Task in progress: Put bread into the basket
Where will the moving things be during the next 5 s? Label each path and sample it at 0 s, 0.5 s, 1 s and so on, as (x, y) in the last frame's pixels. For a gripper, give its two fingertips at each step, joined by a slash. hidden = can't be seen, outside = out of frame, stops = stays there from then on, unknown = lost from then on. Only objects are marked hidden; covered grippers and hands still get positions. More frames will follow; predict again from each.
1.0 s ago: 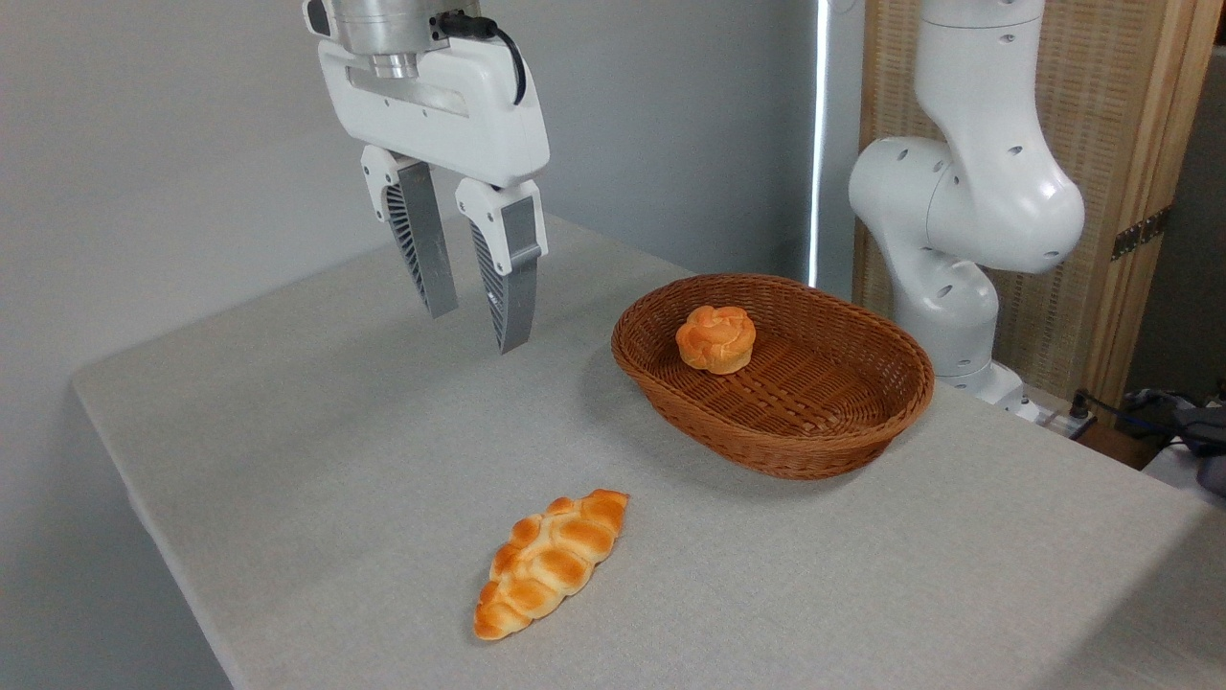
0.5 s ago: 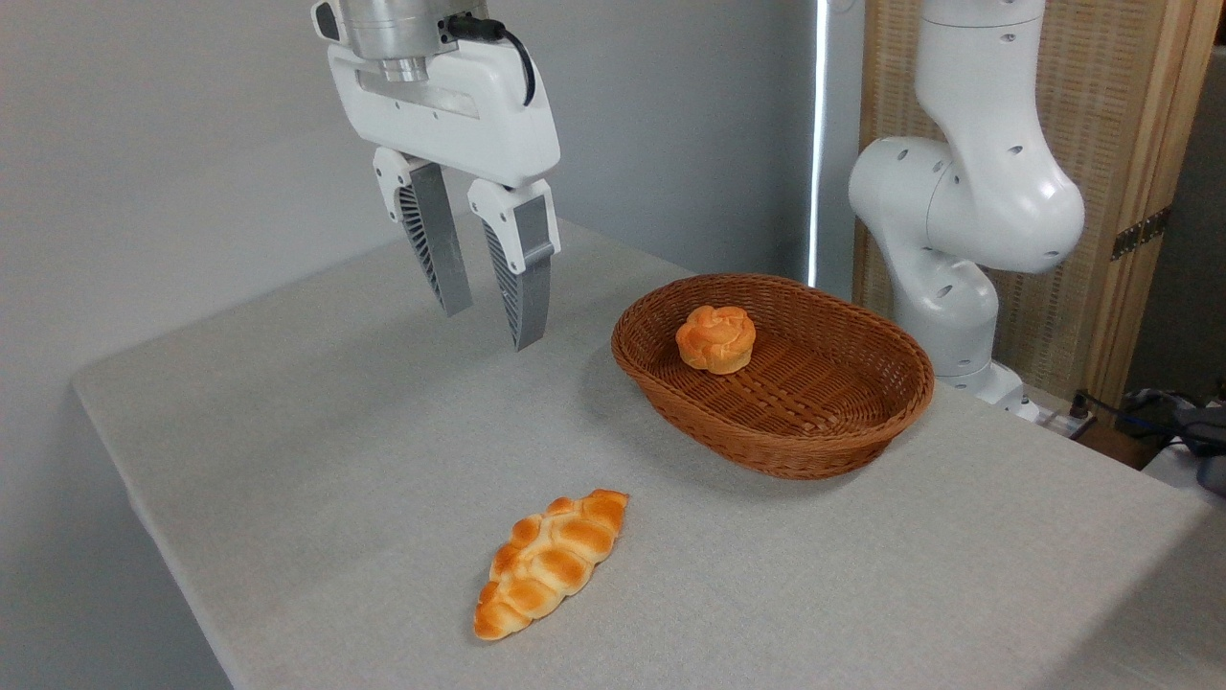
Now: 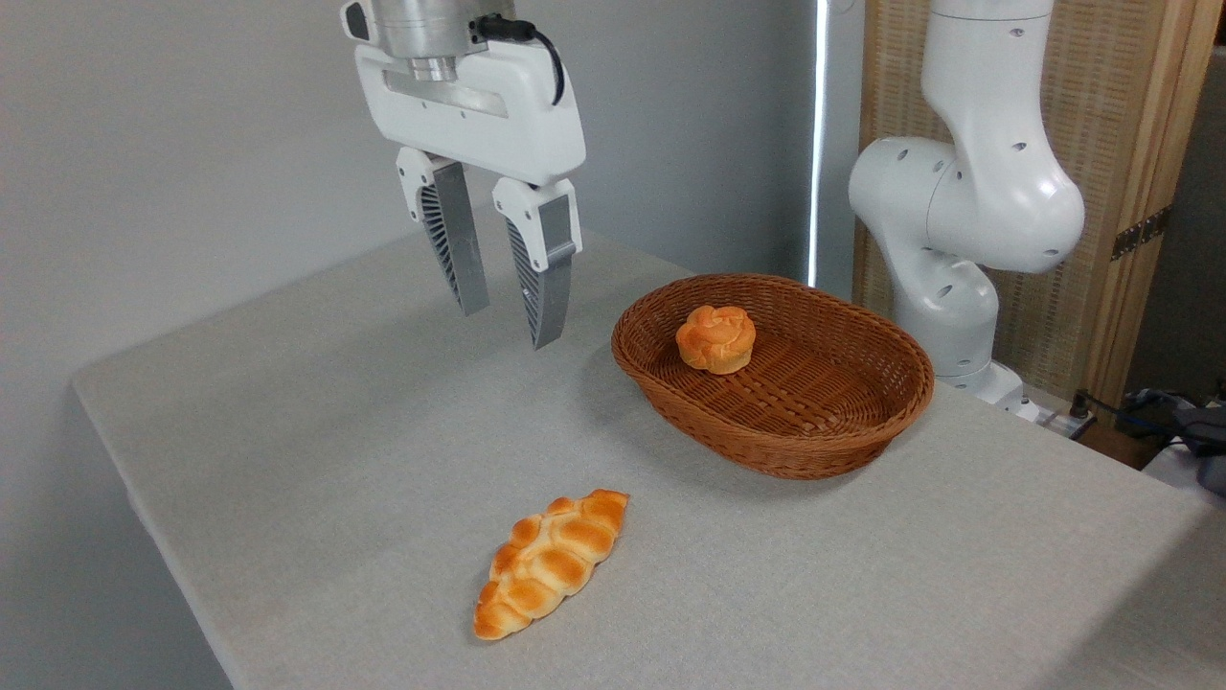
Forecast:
long braided bread: (550, 562) (550, 562) (550, 562) (550, 562) (550, 562) (550, 562) (544, 558) (538, 546) (544, 545) (550, 543) (539, 438)
robot gripper: (475, 310)/(546, 345) (498, 368)/(573, 404) (558, 476)/(635, 513) (556, 512)/(627, 544) (540, 520)/(609, 555) (523, 529)/(592, 565) (521, 535)/(586, 573) (517, 539)/(582, 579) (529, 536)/(581, 567) (542, 533)/(579, 554) (530, 422)/(566, 443)

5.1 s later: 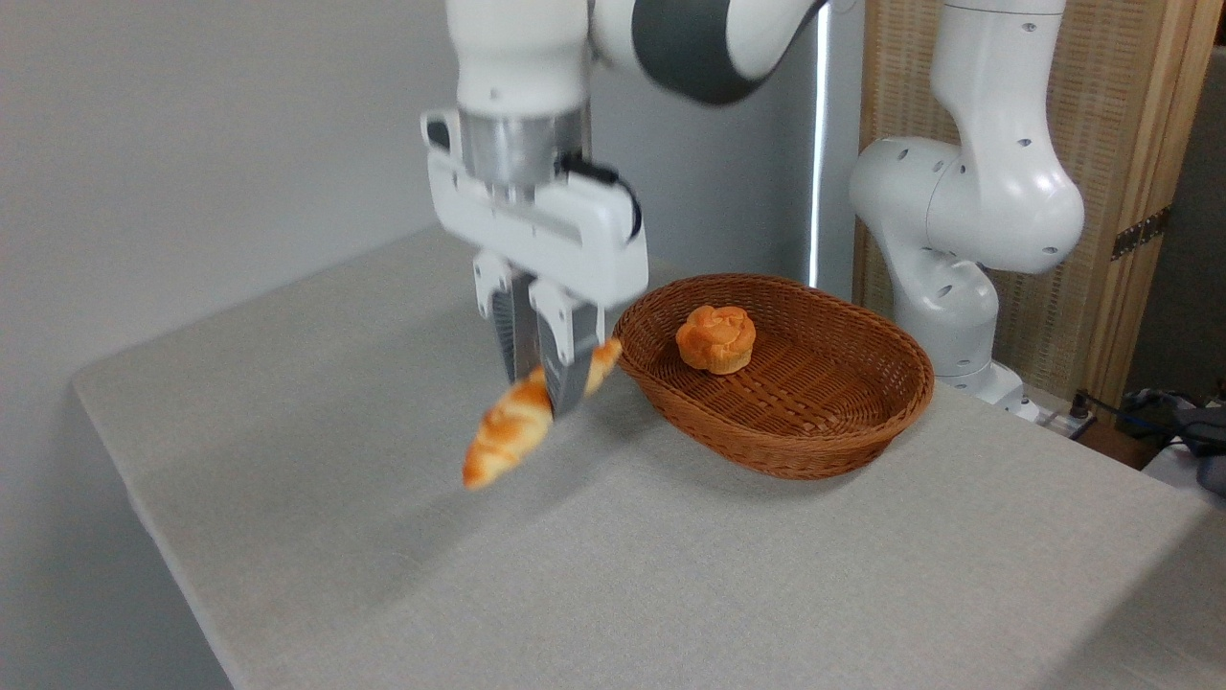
long braided bread: (536, 412) (613, 316) (686, 330) (727, 325) (740, 338) (746, 355) (778, 381) (787, 393) stops
robot gripper: (527, 395)/(563, 416) (603, 303)/(640, 322) (672, 316)/(705, 337) (714, 310)/(746, 329) (722, 307)/(762, 335) (722, 305)/(770, 345) (715, 302)/(766, 344) (663, 283)/(721, 330) (566, 277)/(628, 327) (501, 292)/(563, 342) (463, 300)/(525, 348)

